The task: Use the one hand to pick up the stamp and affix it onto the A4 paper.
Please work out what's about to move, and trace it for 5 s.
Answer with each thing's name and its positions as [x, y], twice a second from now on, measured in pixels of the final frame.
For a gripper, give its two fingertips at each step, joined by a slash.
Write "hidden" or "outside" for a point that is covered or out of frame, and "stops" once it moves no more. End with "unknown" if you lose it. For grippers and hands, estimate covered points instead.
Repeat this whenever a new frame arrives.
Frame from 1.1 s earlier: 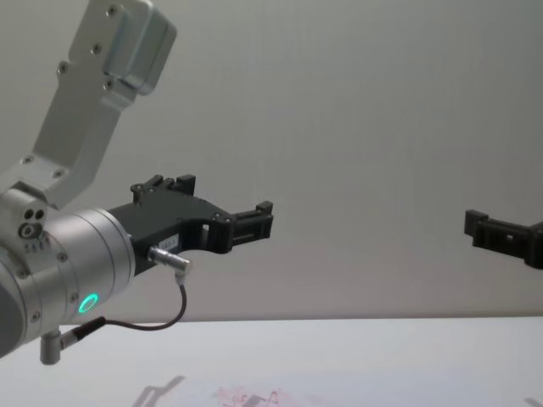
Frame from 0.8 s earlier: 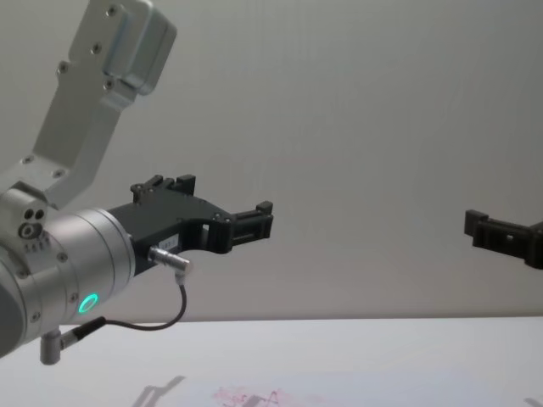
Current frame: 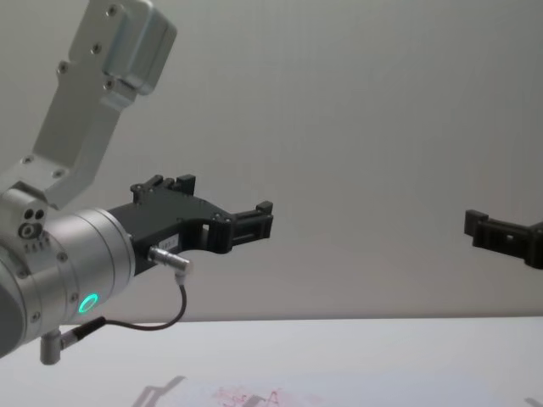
wooden stamp: hidden hidden hidden hidden hidden hidden hidden hidden hidden [516, 363] [489, 402]
right gripper: [471, 221]/[541, 199] [510, 241]/[541, 219] outside outside outside outside outside outside outside [512, 374]/[536, 365] [488, 405]/[518, 405]

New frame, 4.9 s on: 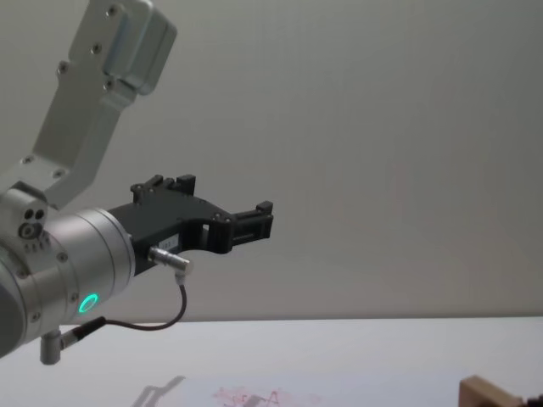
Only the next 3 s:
wooden stamp: [489, 402] hidden hidden [472, 372] [507, 283] hidden hidden
right gripper: [488, 405]/[518, 405] outside outside [463, 381]/[493, 371] [496, 288]/[522, 278] outside outside

